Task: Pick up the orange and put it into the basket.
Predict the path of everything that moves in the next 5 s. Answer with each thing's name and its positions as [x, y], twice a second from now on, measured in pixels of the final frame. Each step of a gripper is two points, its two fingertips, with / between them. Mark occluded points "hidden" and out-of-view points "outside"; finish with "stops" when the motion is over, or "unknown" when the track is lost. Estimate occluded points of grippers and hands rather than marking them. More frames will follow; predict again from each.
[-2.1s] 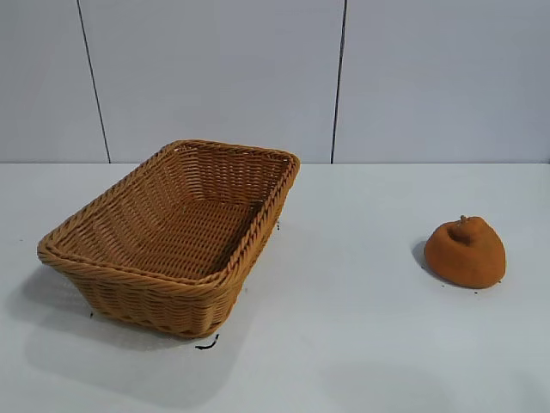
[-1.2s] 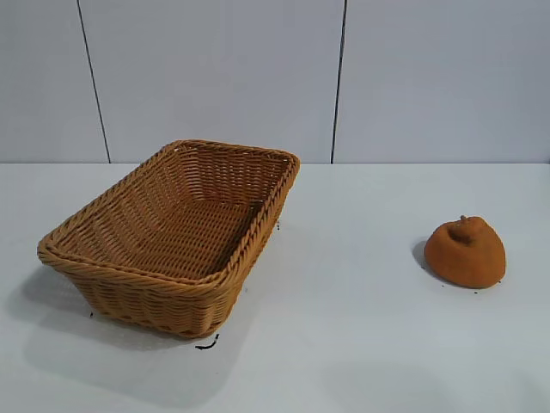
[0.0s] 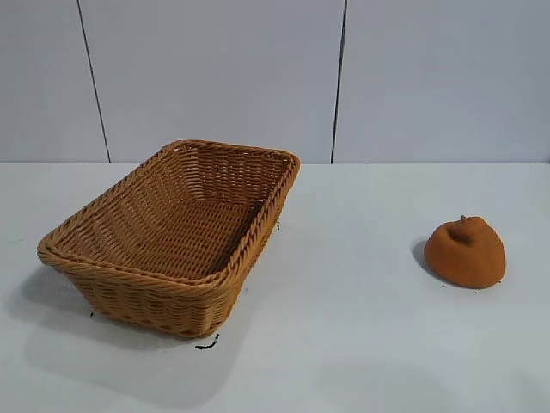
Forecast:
brown wicker basket: [171, 237] [171, 237] [171, 237] [171, 237] [171, 237] [171, 237] [171, 237] [171, 237] [172, 237] [181, 237] [197, 212]
left gripper: outside outside outside outside outside [132, 183]/[40, 270] [142, 225]/[67, 307] [139, 254]/[86, 322] [137, 281]/[105, 334] [130, 284]/[116, 316] [118, 247]/[105, 262]

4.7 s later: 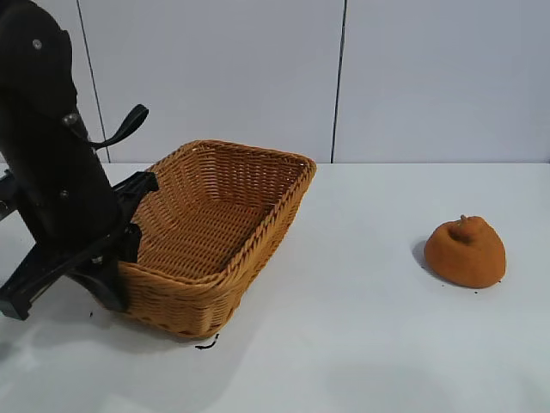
brown wicker basket: [184, 237] [204, 197] [225, 183] [227, 217] [230, 244] stops
left gripper: [127, 286]/[119, 309] [114, 226]/[97, 236] [107, 191]/[81, 184] [116, 216]/[86, 200] [123, 243]/[96, 227] [152, 241]/[81, 246] [164, 162]/[81, 182] [98, 120]/[17, 129] [39, 115]/[0, 120] outside outside

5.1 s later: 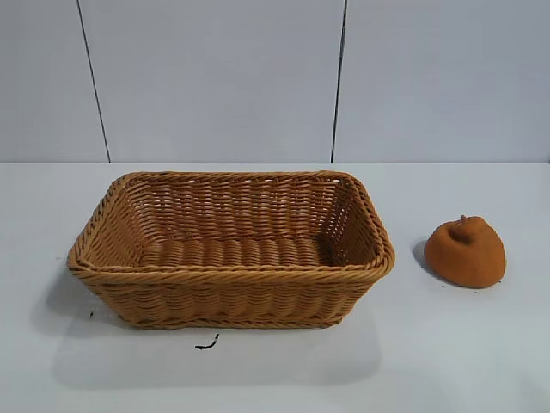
plush orange: [465, 253] [465, 253] [465, 253] [465, 253] [465, 253] [465, 253] [465, 253] [465, 253] [466, 250] [472, 215] [461, 139]
right gripper: outside outside outside outside outside outside [479, 167]/[548, 174] [452, 214]/[528, 222] [441, 249]/[505, 253] [470, 219]/[489, 211] [457, 143]/[478, 133]

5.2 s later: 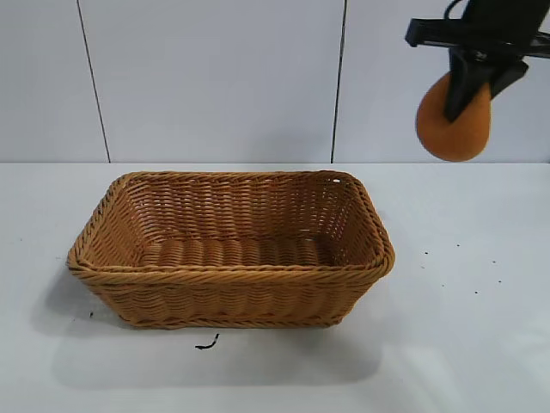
plush orange: [454, 116] [308, 123] [253, 214] [248, 246] [249, 253] stops
right gripper: [449, 121]/[472, 110] [306, 131]/[327, 116] [252, 224]/[269, 209] [218, 241]/[280, 228] [205, 158]/[293, 149] [269, 95]/[351, 90] [408, 82]/[489, 83] [439, 81]/[526, 86] [516, 127]/[547, 134] outside outside

